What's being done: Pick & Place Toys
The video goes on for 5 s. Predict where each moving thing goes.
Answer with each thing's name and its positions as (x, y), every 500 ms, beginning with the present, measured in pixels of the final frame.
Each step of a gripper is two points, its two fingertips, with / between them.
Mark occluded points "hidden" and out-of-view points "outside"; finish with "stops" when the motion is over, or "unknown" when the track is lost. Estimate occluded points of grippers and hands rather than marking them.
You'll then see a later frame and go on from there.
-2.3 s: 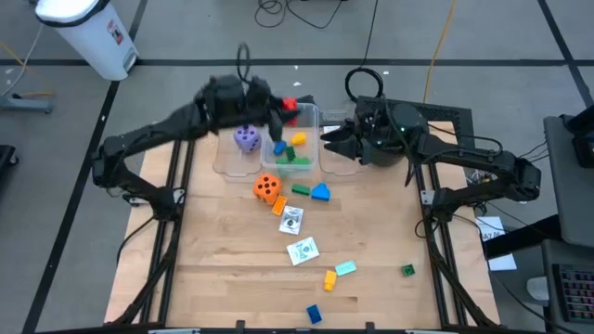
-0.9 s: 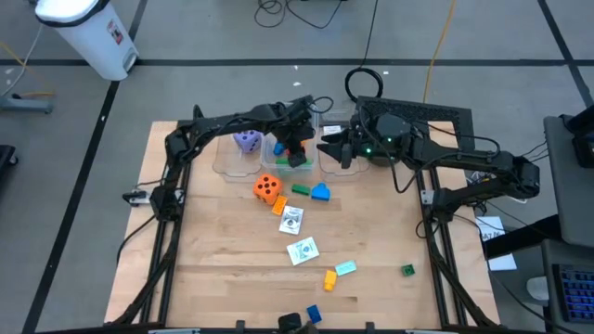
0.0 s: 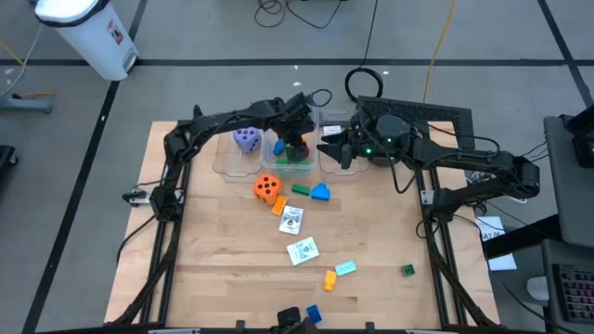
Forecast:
robot's left gripper: (302, 142)/(306, 152) (305, 121)/(310, 131) (314, 104)/(314, 116) (326, 152)/(325, 164) (315, 213)/(316, 228) (309, 224)/(311, 240) (303, 243)/(302, 260) (303, 240)/(302, 257) (310, 214)/(313, 229) (312, 210)/(315, 224) (312, 210)/(315, 224)
robot's right gripper: (317, 146)/(321, 139) (317, 146)/(321, 139) (316, 149)/(322, 141) (318, 181)/(320, 169) (350, 268)/(342, 251) (385, 290)/(383, 277) (386, 297)/(386, 289) (413, 303)/(414, 299) (423, 283)/(423, 281) (423, 276)/(422, 269) (417, 282)/(415, 266)

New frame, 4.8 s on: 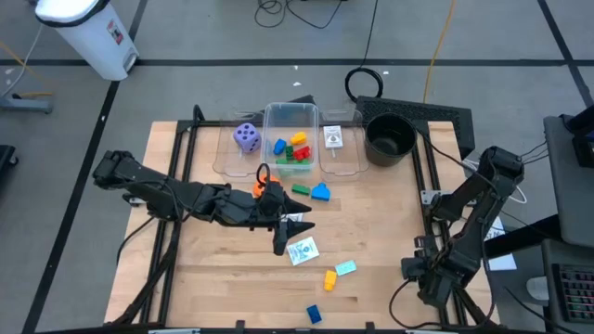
small green toy block: hidden hidden hidden hidden hidden hidden (327, 215) (326, 202) (329, 194) (330, 197) (331, 199)
robot's left gripper: (312, 210)/(315, 224) (312, 210)/(315, 224) (312, 209)/(315, 224) (311, 208)/(315, 223) (312, 209)/(315, 223) (316, 216)/(315, 234) (315, 205)/(315, 225) (319, 194)/(320, 214) (335, 187)/(337, 207) (337, 183)/(340, 202) (340, 184)/(343, 203)
robot's right gripper: (420, 278)/(418, 265) (415, 276)/(413, 258) (413, 279)/(410, 262) (411, 275)/(409, 263) (386, 269)/(387, 262) (339, 226)/(339, 222) (326, 217)/(323, 216) (325, 204)/(321, 204) (329, 198)/(323, 198) (332, 199)/(326, 200) (334, 204)/(327, 204)

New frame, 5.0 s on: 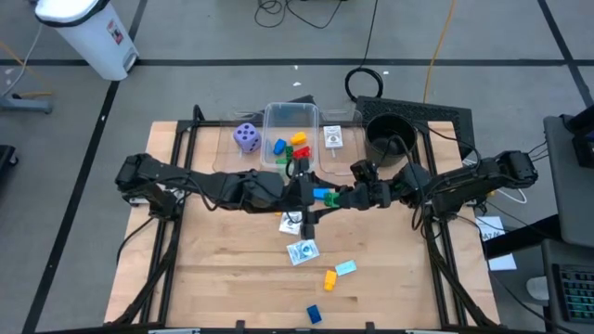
small green toy block: (331, 199) (331, 199) (324, 190) (307, 166) (293, 146) hidden hidden hidden hidden hidden (289, 151)
robot's left gripper: (340, 184)/(343, 203) (341, 187)/(343, 203) (341, 184)/(343, 197) (319, 160)/(321, 172) (302, 133)/(304, 142) (301, 136)/(303, 142) (297, 139)/(300, 145) (297, 136)/(299, 142) (295, 141)/(297, 148) (292, 145)/(294, 151) (292, 142)/(295, 153)
robot's right gripper: (334, 204)/(327, 204) (334, 205)/(327, 205) (336, 205)/(327, 206) (332, 174)/(321, 175) (329, 146)/(323, 147) (327, 156)/(321, 154) (323, 162)/(318, 160) (326, 159)/(321, 157) (324, 161)/(322, 159) stops

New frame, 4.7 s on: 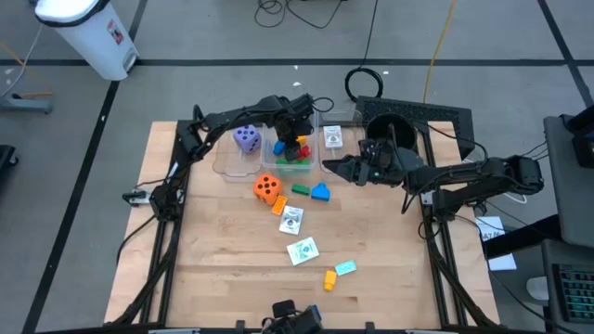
robot's left gripper: (292, 144)/(295, 152) (294, 139)/(298, 150) (305, 123)/(311, 135) (306, 88)/(305, 103) (324, 152)/(320, 166) (313, 181)/(307, 192) (310, 178)/(304, 189) (304, 197)/(299, 210) (300, 209)/(300, 223) (289, 212)/(292, 228) (287, 215)/(290, 231)
robot's right gripper: (325, 164)/(323, 162) (325, 164)/(323, 162) (326, 157)/(324, 154) (326, 157)/(324, 154) (326, 157)/(324, 154) (325, 158)/(324, 155) (325, 158)/(324, 155) (325, 158)/(324, 155) (325, 158)/(324, 155) (327, 150)/(327, 148) (329, 143)/(329, 143)

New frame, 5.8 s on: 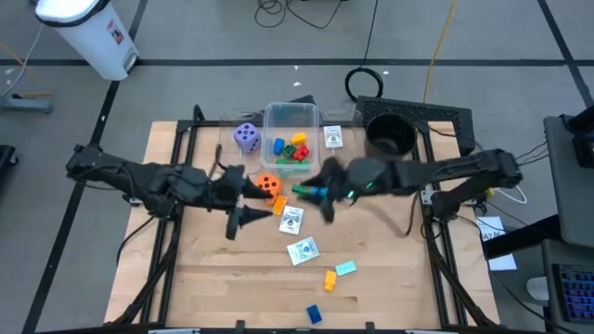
white and teal card pack: (303, 250) (303, 250) (303, 250) (303, 250) (303, 250) (300, 244) (294, 227) (308, 166) (321, 120) (319, 105) hidden
robot's left gripper: (274, 196)/(274, 213) (266, 196)/(265, 212) (266, 201)/(265, 216) (266, 201)/(265, 216) (266, 201)/(265, 216) (266, 201)/(265, 215) (266, 201)/(265, 215) (268, 183)/(270, 196) (266, 158)/(271, 172) (218, 122)/(222, 139) (217, 128)/(221, 144)
robot's right gripper: (298, 197)/(301, 186) (296, 244)/(294, 230) (303, 255)/(297, 235) (307, 262)/(300, 241) (310, 259)/(304, 239) (309, 258)/(305, 240) (299, 245)/(297, 225) (310, 168)/(322, 150) (321, 131)/(338, 119) (319, 122)/(337, 117) (331, 124)/(349, 122)

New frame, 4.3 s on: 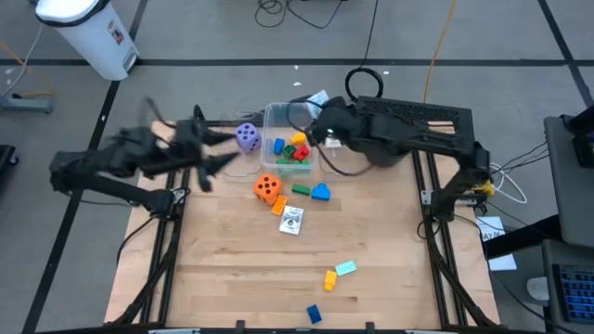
white and teal card pack: (319, 105) hidden hidden hidden (334, 136) (335, 137) (335, 138) (335, 139) (336, 140) (336, 141) hidden
robot's left gripper: (238, 135)/(242, 151) (215, 127)/(219, 143) (217, 130)/(222, 146) (217, 128)/(222, 143) (218, 124)/(223, 139) (224, 125)/(228, 140) stops
robot's right gripper: (317, 119)/(335, 111) (327, 124)/(345, 121) (329, 131)/(346, 130) (331, 129)/(347, 130) (334, 128)/(350, 128) (334, 132)/(351, 132) (332, 130)/(349, 130) (332, 130)/(349, 130) (328, 130)/(346, 130) (329, 125)/(346, 124) (321, 104)/(337, 105)

